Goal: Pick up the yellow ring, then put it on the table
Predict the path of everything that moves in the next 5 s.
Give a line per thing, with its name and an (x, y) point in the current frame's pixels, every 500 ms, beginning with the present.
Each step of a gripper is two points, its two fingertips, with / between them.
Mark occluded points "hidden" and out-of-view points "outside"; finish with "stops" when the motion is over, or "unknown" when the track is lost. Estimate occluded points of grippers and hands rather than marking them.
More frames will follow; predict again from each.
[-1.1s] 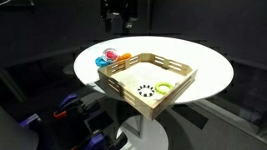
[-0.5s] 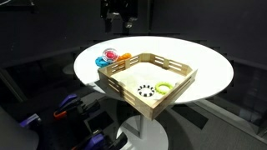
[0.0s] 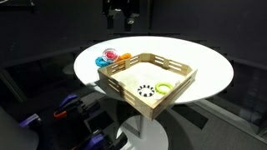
yellow ring: (164, 88) (164, 88) (164, 88) (164, 88) (164, 88) (164, 88) (164, 88) (164, 88) (163, 84) (161, 80) (159, 73)
gripper: (127, 33)/(111, 31) (140, 27)/(125, 26) (157, 46)/(143, 40) (163, 64)/(151, 55) (164, 74)/(153, 64) (166, 81)/(156, 70) (167, 85)/(157, 73) (166, 87)/(156, 76) (162, 85)/(158, 79) (159, 81)/(157, 79) (157, 73)/(156, 71)

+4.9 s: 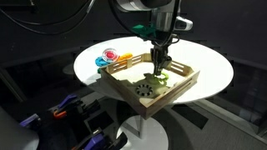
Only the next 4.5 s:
yellow ring: (160, 77) (156, 62) (145, 51) (133, 43) (123, 43) (118, 50) (115, 59) (114, 65) stops
gripper: (158, 76)/(156, 74) (154, 63)/(152, 62) (144, 51)/(142, 50) (132, 43)/(130, 43) (121, 43)/(119, 43) (116, 50)/(114, 50) (116, 54)/(111, 54) (120, 53)/(110, 52) (124, 45)/(114, 43) (127, 27)/(115, 27)

